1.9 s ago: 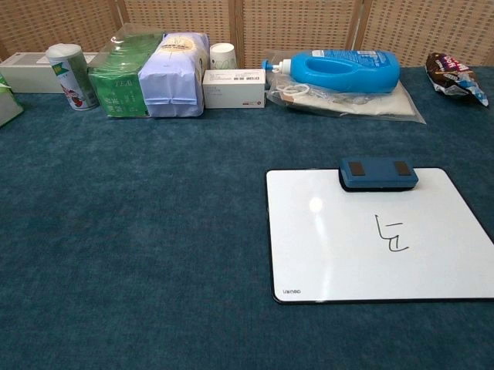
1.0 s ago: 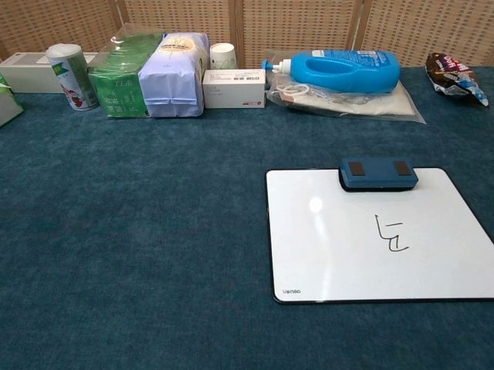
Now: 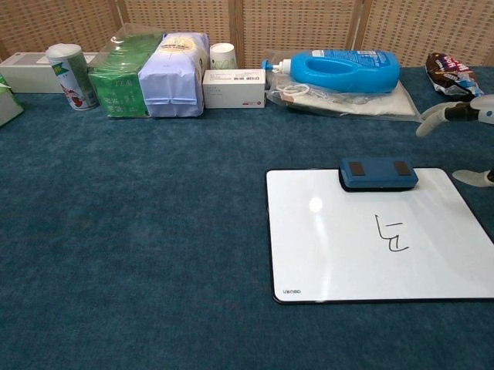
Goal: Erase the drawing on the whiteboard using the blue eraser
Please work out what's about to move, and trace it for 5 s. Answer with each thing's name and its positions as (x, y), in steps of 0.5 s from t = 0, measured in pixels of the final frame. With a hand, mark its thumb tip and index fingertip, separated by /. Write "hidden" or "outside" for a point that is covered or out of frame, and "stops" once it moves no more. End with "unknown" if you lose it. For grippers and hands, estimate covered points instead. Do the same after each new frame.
blue eraser: (378, 174) (378, 174) (378, 174) (378, 174) (378, 174) (378, 174) (378, 174) (378, 174) (379, 173) (377, 165) (372, 165)
right robot hand: (453, 174)/(418, 135) (421, 180)/(389, 146) (410, 184)/(381, 151) (408, 185)/(382, 153) (410, 183)/(387, 154) (405, 187)/(382, 157) (404, 185)/(382, 157) (403, 185)/(384, 158) (403, 184)/(386, 157) (402, 177)/(385, 149) (398, 179)/(379, 148)

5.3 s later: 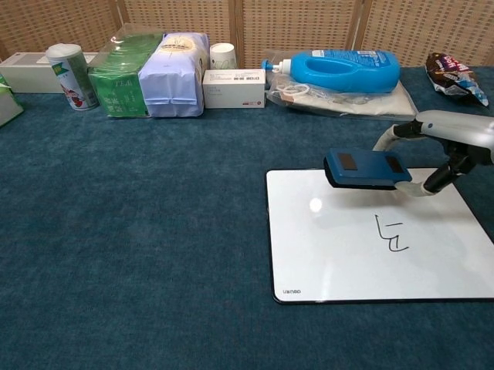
blue eraser: (367, 169) (375, 184) (385, 207) (380, 228) (393, 226) (399, 222) (397, 228) (401, 234) (408, 218) (401, 221) (399, 223)
black-framed whiteboard: (381, 234) (381, 234) (381, 234) (381, 234) (381, 234) (381, 234) (386, 233) (393, 232) stops
right robot hand: (395, 185)/(374, 152) (405, 200)/(379, 164) (416, 220)/(388, 185) (412, 238)/(381, 204) (425, 235)/(394, 202) (431, 230)/(400, 198) (430, 235)/(397, 203) (433, 244)/(400, 210) (441, 226)/(408, 194) (435, 230)/(398, 190) (433, 233)/(394, 188)

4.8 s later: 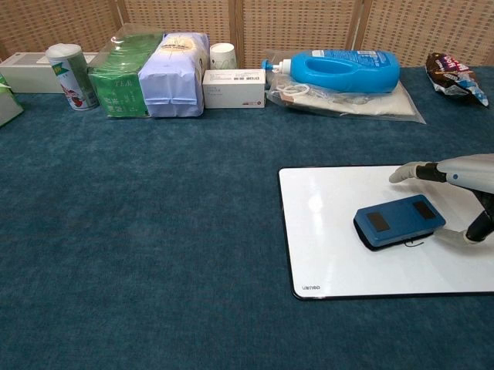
blue eraser: (399, 222) (399, 224) (394, 220) (383, 217) (389, 214) (420, 212) (376, 239) (388, 233) (421, 210) (395, 225) (416, 222)
right robot hand: (434, 233)/(390, 180) (433, 233)/(400, 200) (426, 228)/(395, 197) (415, 225)/(385, 194) (420, 224)/(392, 193) (452, 222)/(421, 190) (410, 247)/(377, 214) (421, 243)/(390, 209) (455, 220)/(422, 188) (429, 233)/(397, 201) (449, 232)/(417, 199)

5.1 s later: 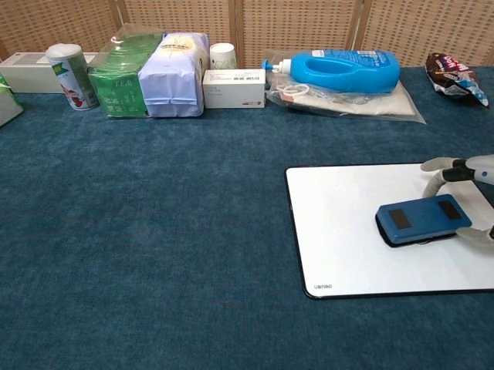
blue eraser: (423, 220) (408, 190) (387, 205) (425, 199) (426, 202) (407, 224) (425, 217) (434, 210) (417, 234) (426, 244) (437, 227)
right robot hand: (456, 230)/(424, 198) (440, 198)/(410, 167) (418, 214)/(391, 184) (456, 209)/(429, 178) (459, 213)/(428, 180) (441, 234)/(408, 201) (461, 228)/(428, 195) (471, 221)/(437, 187) (452, 245)/(417, 210) (462, 256)/(426, 220) (473, 239)/(436, 204)

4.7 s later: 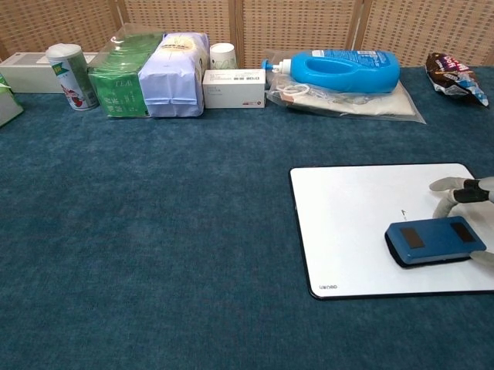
blue eraser: (435, 241) (438, 218) (400, 238) (397, 245) (413, 222) (416, 201) (374, 213) (400, 211) (424, 201) (412, 201) (416, 208)
right robot hand: (470, 254)/(434, 218) (475, 229)/(438, 195) (437, 247)/(400, 212) (432, 256)/(398, 221) (448, 232)/(415, 198) (450, 210)/(418, 178) (405, 221)/(376, 191) (431, 221)/(403, 190) (456, 211)/(426, 180) (444, 211)/(415, 180) (447, 218)/(418, 188)

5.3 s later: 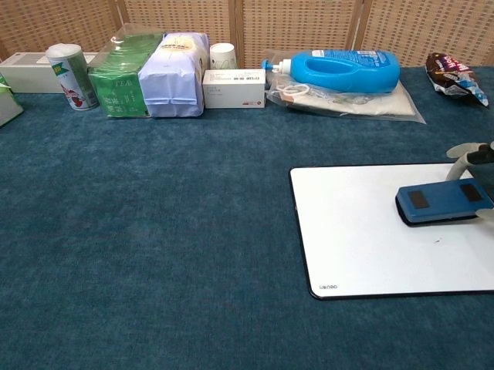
blue eraser: (444, 202) (432, 213) (424, 231) (449, 219) (448, 216) (425, 241) (457, 221) (451, 202) (432, 219) (437, 240) (454, 225)
black-framed whiteboard: (409, 230) (409, 230) (409, 230) (409, 230) (409, 230) (409, 230) (420, 227) (420, 227) (420, 227) (422, 226) (425, 226)
right robot hand: (475, 212)/(446, 182) (466, 224)/(434, 191) (458, 242)/(425, 209) (484, 232)/(451, 198) (484, 229)/(450, 195) (459, 254)/(425, 219) (492, 234)/(459, 200) (484, 213)/(454, 181) (468, 231)/(434, 196) (472, 253)/(438, 217) (491, 237)/(457, 203)

